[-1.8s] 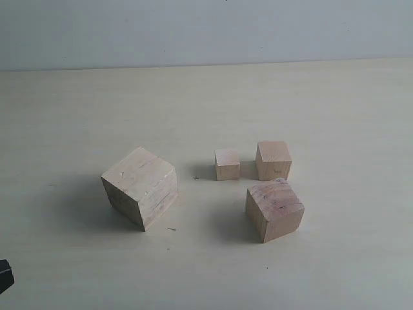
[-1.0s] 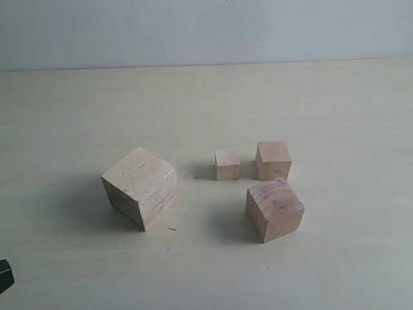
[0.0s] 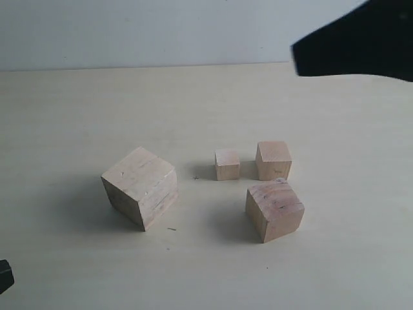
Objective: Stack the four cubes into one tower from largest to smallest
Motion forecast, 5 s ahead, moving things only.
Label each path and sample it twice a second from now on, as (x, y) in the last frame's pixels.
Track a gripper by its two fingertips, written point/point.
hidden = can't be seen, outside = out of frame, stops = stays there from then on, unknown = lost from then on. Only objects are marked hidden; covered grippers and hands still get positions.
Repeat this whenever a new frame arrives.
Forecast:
largest wooden cube: (140, 188) (140, 188) (143, 188) (146, 188) (148, 188) (185, 117) (287, 156) (379, 194) (380, 195) (380, 191) (383, 178)
robot's right gripper: (298, 61)/(334, 42) (118, 192)/(159, 148) (113, 199)/(154, 160) (125, 199)/(163, 160) (135, 205)/(168, 169) (167, 125)/(206, 92) (308, 162)/(367, 150) (356, 190)/outside (370, 191)/outside (361, 197)/outside (367, 169)/outside

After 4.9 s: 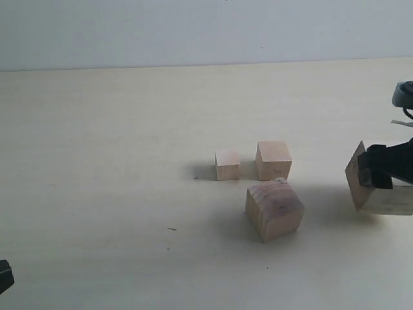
largest wooden cube: (384, 177) (382, 184) (379, 191) stops
second-largest reddish wooden cube: (274, 209) (274, 209) (274, 209) (274, 209) (274, 209) (274, 209) (274, 209) (274, 209) (273, 204) (296, 174) (388, 146)
robot's right gripper: (365, 178)/outside (369, 182)/outside (361, 198)/outside (354, 197)/outside (354, 160)/outside (306, 157)/(367, 160) (257, 208)/(315, 182) (250, 223)/(305, 199) (256, 218)/(293, 204) (261, 177)/(302, 165) (375, 139)/outside

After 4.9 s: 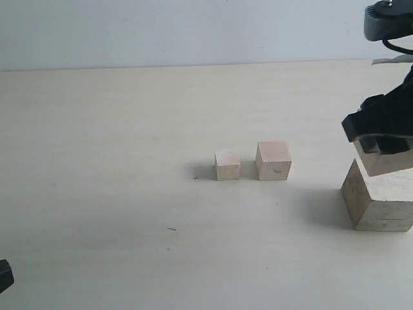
second-largest reddish wooden cube: (385, 143) (397, 158) (406, 169) (404, 167) (401, 169) (396, 167) (392, 163) (398, 163) (390, 163) (394, 165) (394, 169)
robot's right gripper: (365, 144)/outside (387, 161)/outside (388, 164)/outside (388, 163)/outside (383, 168)/outside (377, 163)/outside (372, 159)/outside (379, 159)/outside (375, 159)/outside (377, 159)/outside (378, 164)/outside

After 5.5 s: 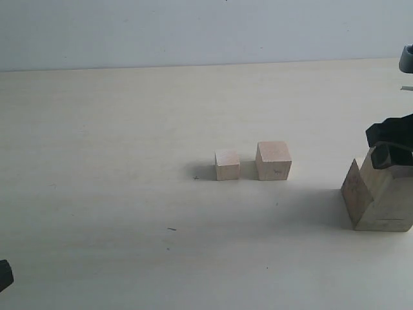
second-smallest wooden cube: (274, 161) (274, 161) (274, 161) (274, 161) (274, 161) (274, 161) (274, 161) (274, 161) (278, 142) (316, 115) (397, 114)
robot's right gripper: (375, 160)/outside (376, 158)/outside (380, 155)/outside (379, 152)/outside (374, 142)/outside (289, 94)/(346, 92) (249, 137)/(297, 130) (251, 158)/(294, 151) (258, 152)/(289, 148) (294, 92)/(335, 87) (407, 85)/outside

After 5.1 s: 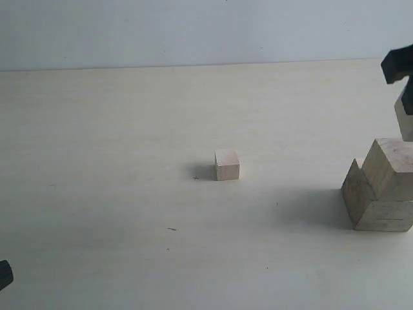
second-smallest wooden cube: (412, 114) (412, 129) (411, 135) (407, 141) (407, 143) (409, 143) (408, 144) stops
robot's right gripper: (407, 106)/outside outside (403, 129)/outside (400, 128)/outside (399, 138)/outside (399, 135)/outside (396, 138)/outside (393, 138)/outside (394, 138)/outside (392, 138)/outside (386, 140)/outside

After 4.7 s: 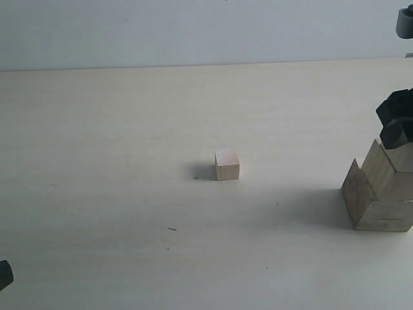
smallest wooden cube: (227, 165) (227, 165) (227, 165) (227, 165) (227, 165) (227, 165) (233, 122) (355, 56) hidden hidden (412, 118)
robot's right gripper: (387, 140)/outside (394, 131)/outside (355, 39)/outside (233, 131)/(279, 123) (214, 156)/(255, 149) (207, 161)/(245, 154) (215, 143)/(241, 136) (328, 40)/(370, 32) outside outside outside

